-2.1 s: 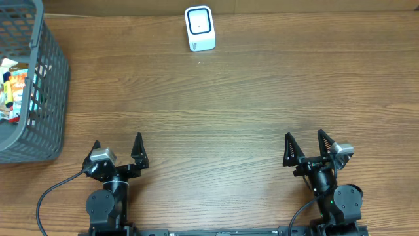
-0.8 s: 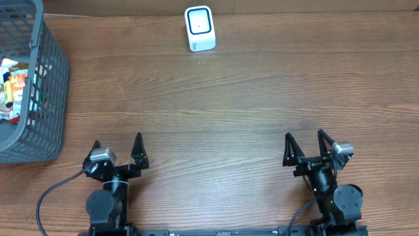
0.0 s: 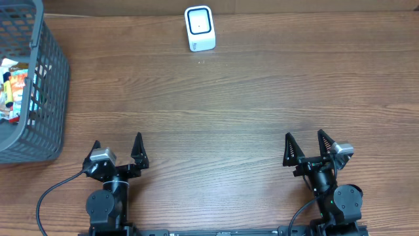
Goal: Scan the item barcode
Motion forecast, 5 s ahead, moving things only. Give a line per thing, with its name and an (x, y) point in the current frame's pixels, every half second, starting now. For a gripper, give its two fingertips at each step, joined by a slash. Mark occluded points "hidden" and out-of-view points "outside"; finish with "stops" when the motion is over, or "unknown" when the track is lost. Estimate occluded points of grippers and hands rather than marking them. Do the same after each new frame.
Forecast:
robot's left gripper: (102, 142)/(135, 136) (102, 142)/(135, 136) (101, 140)/(134, 135) (86, 132)/(130, 138) (94, 93)/(138, 96) (136, 100)/(136, 100) (74, 71)/(114, 61) outside/(20, 43) outside (13, 102)/(40, 86) (23, 105)/(49, 93)

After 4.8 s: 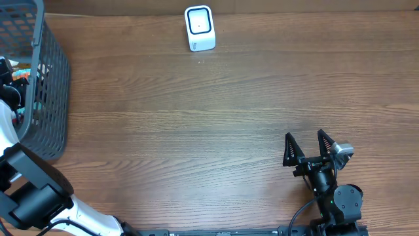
teal wipes packet: (25, 92) (25, 87) (42, 76) (84, 51) (126, 26) (206, 76) (271, 115) stops
small orange tissue pack: (20, 83) (21, 79) (38, 71) (79, 53) (119, 34) (206, 76) (276, 108) (278, 110) (278, 111) hidden hidden
small round container: hidden hidden hidden hidden (144, 58) hidden hidden hidden (264, 129) stops
robot's left gripper: (13, 101)/(43, 87) (37, 103)/(47, 98) (23, 92)/(36, 86) outside (135, 58)/(151, 57) (238, 101)/(250, 107) (259, 116)/(270, 123) (261, 121)/(272, 129) (257, 118)/(279, 134) (267, 96)/(293, 115) (270, 110)/(280, 117)

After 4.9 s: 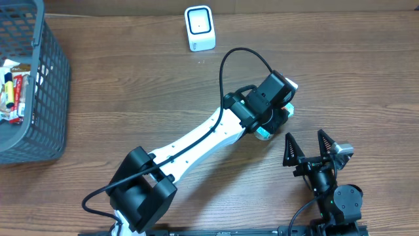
small orange tissue pack: hidden (278, 110) (278, 110) (278, 108) (266, 103) (223, 107) (208, 128) stops
robot's left gripper: (269, 108)/(282, 118) (266, 109)/(279, 118) (266, 111)/(277, 119) (266, 114)/(274, 120) (263, 106)/(268, 109) (216, 108)/(220, 109) (199, 133)/(211, 133) (187, 114)/(204, 113) (194, 125)/(204, 124) (199, 127)/(210, 127) (197, 127)/(208, 127)

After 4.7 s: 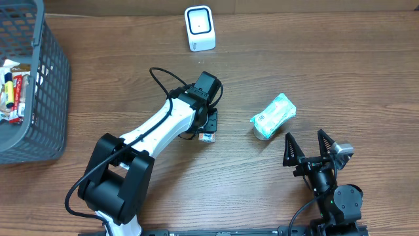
small orange tissue pack: (208, 130) (210, 130) (213, 130) (215, 130) (215, 130) (215, 130) (215, 130) (215, 130) (215, 130) (215, 130) (218, 131)
robot's left gripper: (199, 127)/(209, 127) (197, 129)/(207, 129) (203, 130)/(212, 130) (201, 132)/(214, 131) (197, 127)/(224, 124) (204, 129)/(220, 128) (204, 129)/(216, 129) (207, 130)/(219, 130) (205, 129)/(216, 129) (206, 131)/(215, 131) (215, 133)/(220, 133)

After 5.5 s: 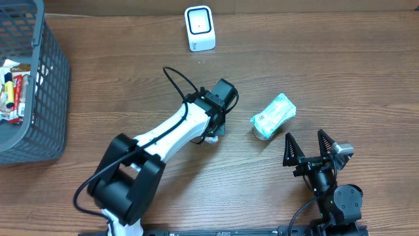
small orange tissue pack: (213, 130) hidden (170, 130) (170, 131) (170, 132) (170, 133) (171, 132) (170, 127) hidden (180, 125) (180, 125)
robot's left gripper: (208, 130)/(208, 130) (180, 118)/(180, 118) (181, 123)/(181, 123) (155, 109)/(170, 111) (159, 126)/(172, 128) (161, 129)/(172, 131) (171, 133)/(176, 134) (170, 120)/(174, 121) (181, 124)/(183, 125) (179, 120)/(185, 121) (167, 120)/(178, 118)

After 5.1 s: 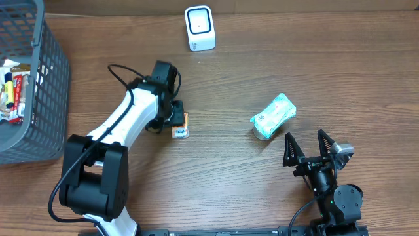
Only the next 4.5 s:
small orange tissue pack: (180, 125) (180, 126) (180, 127) hidden (183, 122) (185, 124) (185, 124) (185, 123) (190, 123) hidden
robot's left gripper: (168, 124)/(180, 123) (172, 130)/(182, 129) (178, 130)/(179, 130) (170, 123)/(170, 123) (177, 129)/(178, 129) (180, 129)/(185, 131) (179, 129)/(186, 131) (179, 128)/(188, 131) (184, 127)/(195, 131) (186, 118)/(199, 121)

